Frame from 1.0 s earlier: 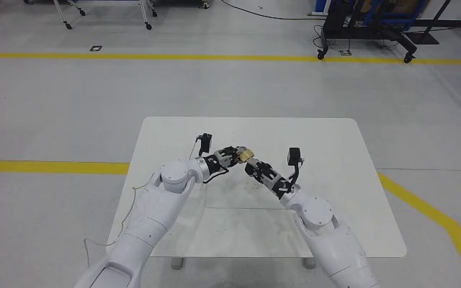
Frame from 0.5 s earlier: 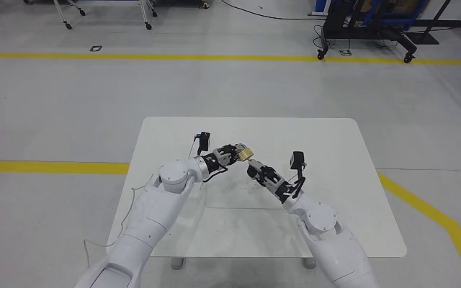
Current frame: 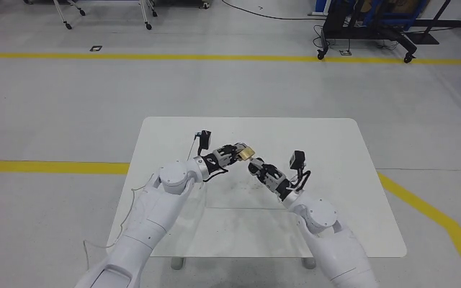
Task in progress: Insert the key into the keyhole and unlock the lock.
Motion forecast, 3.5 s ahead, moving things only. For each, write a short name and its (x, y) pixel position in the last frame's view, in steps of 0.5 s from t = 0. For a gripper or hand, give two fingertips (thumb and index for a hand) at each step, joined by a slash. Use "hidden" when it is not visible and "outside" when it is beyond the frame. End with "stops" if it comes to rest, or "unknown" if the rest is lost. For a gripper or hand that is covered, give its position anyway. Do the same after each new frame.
brass padlock: (245, 152) (246, 153) (247, 153) (247, 159) (247, 168) (247, 178) stops
small silver key: (251, 159) (253, 160) (254, 162) (254, 167) (255, 176) (255, 185) (254, 186) (251, 186)
robot's left gripper: (247, 146)/(247, 146) (250, 145)/(250, 145) (249, 142)/(249, 142) (247, 139)/(247, 139) (247, 150)/(247, 150) (246, 171)/(247, 171) (240, 168)/(255, 152) (216, 131)/(232, 116)
robot's right gripper: (252, 159)/(251, 159) (254, 159)/(253, 159) (254, 162)/(254, 162) (258, 155)/(252, 166) (306, 145)/(294, 156) (316, 147)/(296, 161) (317, 146)/(297, 161) (392, 143)/(360, 148)

